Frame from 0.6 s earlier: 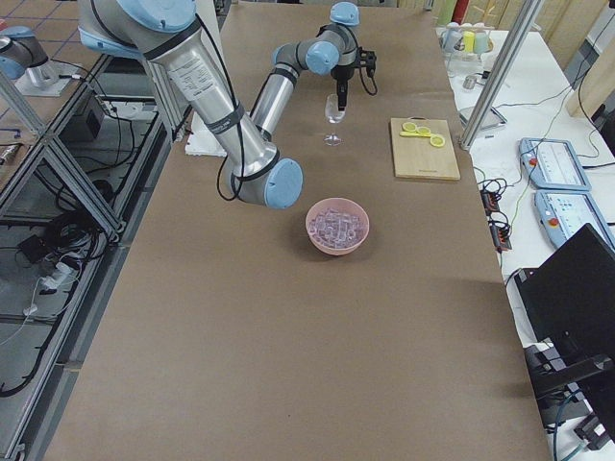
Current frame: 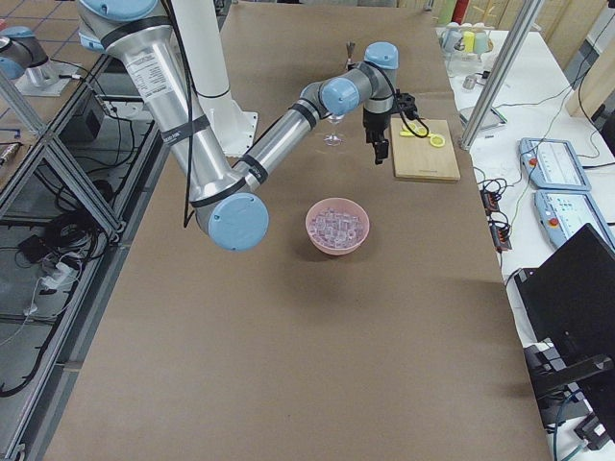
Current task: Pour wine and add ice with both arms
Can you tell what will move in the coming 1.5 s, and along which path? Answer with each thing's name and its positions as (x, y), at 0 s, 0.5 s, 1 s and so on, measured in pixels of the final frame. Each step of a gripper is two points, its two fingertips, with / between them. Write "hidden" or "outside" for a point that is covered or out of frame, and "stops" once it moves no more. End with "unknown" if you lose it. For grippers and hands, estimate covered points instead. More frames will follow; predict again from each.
robot's left gripper: outside/(375, 2) outside/(367, 1) outside/(361, 1) outside/(353, 3)
robot's right gripper: (376, 157)/(386, 177) (394, 215)/(411, 240) (391, 258)/(407, 288) (386, 279)/(401, 311)

